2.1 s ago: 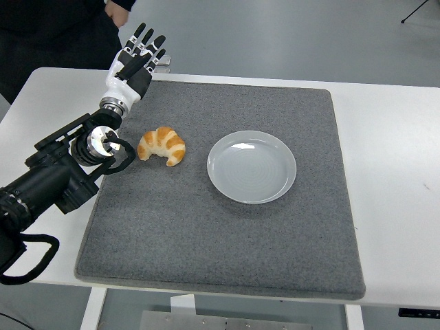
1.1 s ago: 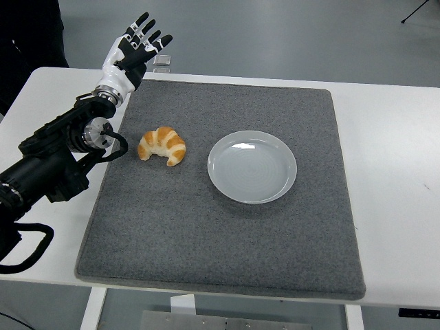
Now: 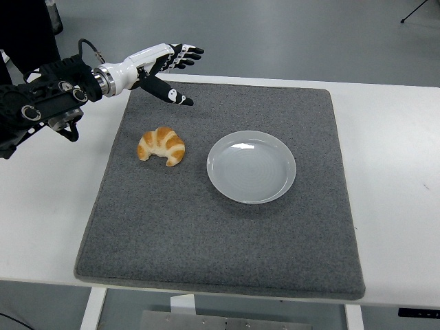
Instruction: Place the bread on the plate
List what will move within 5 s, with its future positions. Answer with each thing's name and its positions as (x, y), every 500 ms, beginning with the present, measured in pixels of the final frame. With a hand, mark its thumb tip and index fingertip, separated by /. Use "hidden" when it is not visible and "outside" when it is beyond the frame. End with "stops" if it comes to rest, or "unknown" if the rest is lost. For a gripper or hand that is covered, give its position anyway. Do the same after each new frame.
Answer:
croissant: (162, 145) (162, 145) (162, 145) (162, 145) (162, 145) (161, 145) (159, 145) (162, 130) (167, 103) (182, 57) (229, 49)
black and white robot hand: (192, 104)/(203, 51) (169, 139)/(195, 93) (147, 154)/(179, 112) (149, 155)/(179, 113) (156, 162)/(186, 122) (161, 165)/(188, 131) (163, 157)/(181, 138) (167, 141)/(184, 125) (172, 113)/(190, 98) (186, 69)/(205, 51) (232, 62)/(256, 43)

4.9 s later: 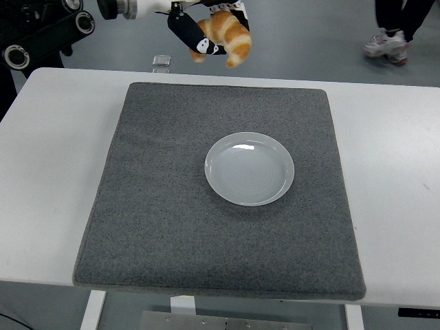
croissant: (223, 38) (252, 89) (255, 129) (239, 149) (241, 158) (241, 160) (239, 158) (241, 161) stops
black and white robot hand: (226, 51)/(250, 31) (254, 102)/(279, 87) (256, 140)/(281, 128) (240, 159)/(264, 149) (242, 167)/(265, 158) (242, 168)/(264, 159) (240, 167)/(262, 157) (240, 172)/(270, 151) (258, 149)/(294, 107) (267, 44)/(262, 8) (202, 23)/(184, 1)

